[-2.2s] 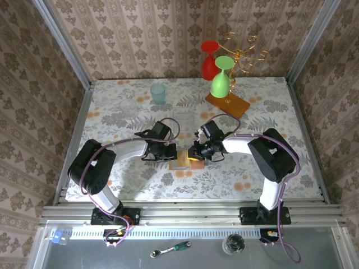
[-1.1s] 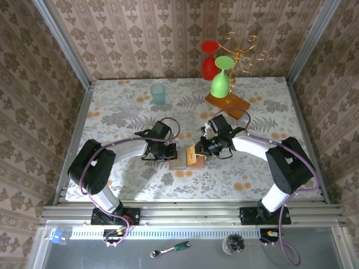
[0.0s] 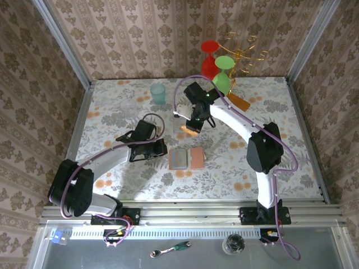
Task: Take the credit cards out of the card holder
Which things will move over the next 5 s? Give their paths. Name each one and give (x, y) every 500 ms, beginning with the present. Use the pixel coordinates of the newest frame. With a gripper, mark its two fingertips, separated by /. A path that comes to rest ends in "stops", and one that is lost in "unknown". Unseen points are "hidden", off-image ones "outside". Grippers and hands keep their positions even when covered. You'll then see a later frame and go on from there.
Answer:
gold credit card: (189, 130) (184, 117) (185, 119) (185, 125) (187, 130) stops
robot's left gripper: (166, 152)/(166, 152) (164, 152)/(164, 152) (165, 154)/(165, 154) (165, 155)/(165, 155) (166, 156)/(166, 156) (167, 157)/(167, 157) (167, 157)/(167, 157) (169, 155)/(169, 155) (169, 155)/(169, 155) (171, 155)/(171, 155) (172, 157)/(173, 157)
robot's right gripper: (190, 128)/(190, 127) (185, 114)/(185, 113) (186, 116)/(186, 116) (186, 122)/(186, 122) (188, 127)/(188, 127) (188, 130)/(188, 128) (187, 127)/(187, 124) (188, 128)/(190, 125) (190, 137)/(194, 135) (184, 149)/(189, 149) (181, 151)/(187, 152)

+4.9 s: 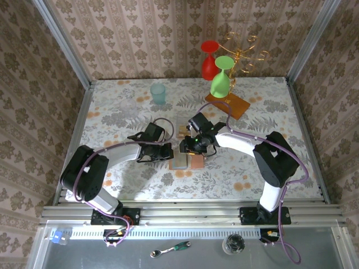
robot's left gripper: (172, 157)/(173, 156) (170, 159)/(170, 159) (170, 160)/(170, 160) (170, 160)/(170, 160) (170, 160)/(171, 160) (170, 160)/(171, 160) (170, 159)/(171, 159) (172, 155)/(172, 155) (176, 155)/(179, 153) (177, 156)/(179, 155) (179, 156)/(181, 155)
robot's right gripper: (181, 151)/(187, 152) (180, 153)/(186, 154) (178, 154)/(183, 155) (178, 156)/(183, 158) (180, 158)/(186, 159) (181, 158)/(187, 159) (182, 158)/(188, 159) (184, 159)/(189, 160) (184, 159)/(189, 160) (183, 158)/(189, 159) (184, 153)/(189, 154)

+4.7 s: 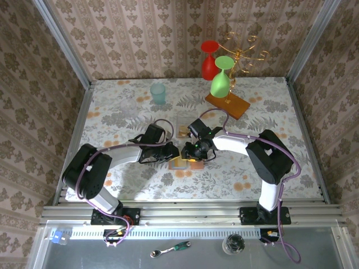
robot's left gripper: (178, 156)/(179, 155) (182, 157)/(183, 157) (191, 154)/(193, 153) (193, 153)/(196, 152) (191, 152)/(195, 150) (180, 149)/(182, 148) (173, 155)/(175, 154) (171, 158)/(174, 157) stops
robot's right gripper: (183, 158)/(188, 159) (187, 149)/(192, 151) (193, 149)/(198, 150) (195, 148)/(201, 149) (195, 147)/(200, 148) (191, 153)/(196, 155) (185, 156)/(190, 158) (183, 157)/(189, 158) stops

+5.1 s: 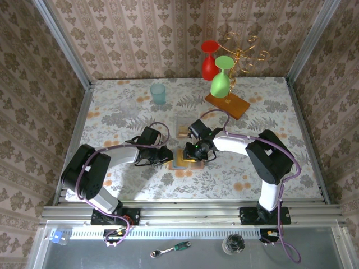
gold credit card: (182, 159) (182, 158) (182, 158) (182, 159) (182, 159) (182, 159) (183, 159) (185, 158) (188, 156) (190, 152) (192, 142)
robot's right gripper: (184, 159)/(188, 160) (185, 157)/(188, 157) (186, 156)/(190, 157) (186, 156)/(190, 157) (185, 157)/(189, 158) (185, 158)/(187, 159) (186, 158)/(187, 158) (189, 156)/(191, 156) (191, 154)/(192, 155) (192, 150)/(192, 150) (195, 141)/(196, 140)

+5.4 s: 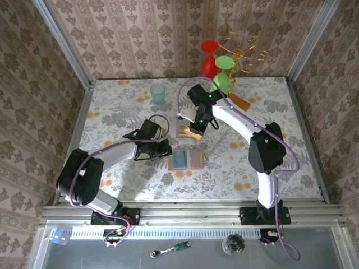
gold credit card: (193, 134) (190, 126) (190, 126) (191, 129) stops
robot's left gripper: (171, 153)/(172, 153) (169, 152)/(169, 152) (166, 154)/(166, 154) (164, 156)/(165, 155) (164, 156)/(165, 155) (168, 156)/(168, 155) (170, 159)/(170, 159) (170, 161)/(170, 160) stops
robot's right gripper: (194, 131)/(194, 131) (191, 124)/(191, 123) (189, 123)/(190, 123) (193, 124)/(193, 122) (193, 127)/(195, 124) (191, 132)/(195, 130) (183, 146)/(188, 146) (182, 149)/(187, 149) (180, 151)/(186, 152) (179, 152)/(185, 153) (176, 156)/(182, 157)

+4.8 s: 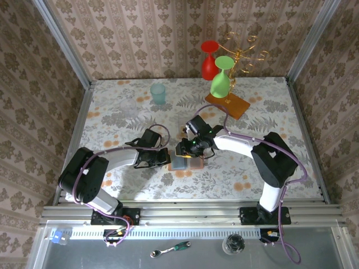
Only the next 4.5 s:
robot's left gripper: (169, 162)/(170, 162) (169, 162)/(170, 161) (169, 161)/(170, 161) (169, 162)/(170, 161) (169, 162)/(170, 162) (169, 162)/(170, 162) (169, 162)/(170, 162) (169, 161)/(169, 161) (167, 162)/(168, 162) (170, 155)/(173, 155)
robot's right gripper: (177, 154)/(182, 155) (176, 157)/(181, 158) (177, 158)/(182, 159) (179, 159)/(184, 160) (181, 158)/(186, 158) (182, 159)/(185, 159) (180, 159)/(184, 159) (181, 159)/(186, 159) stops

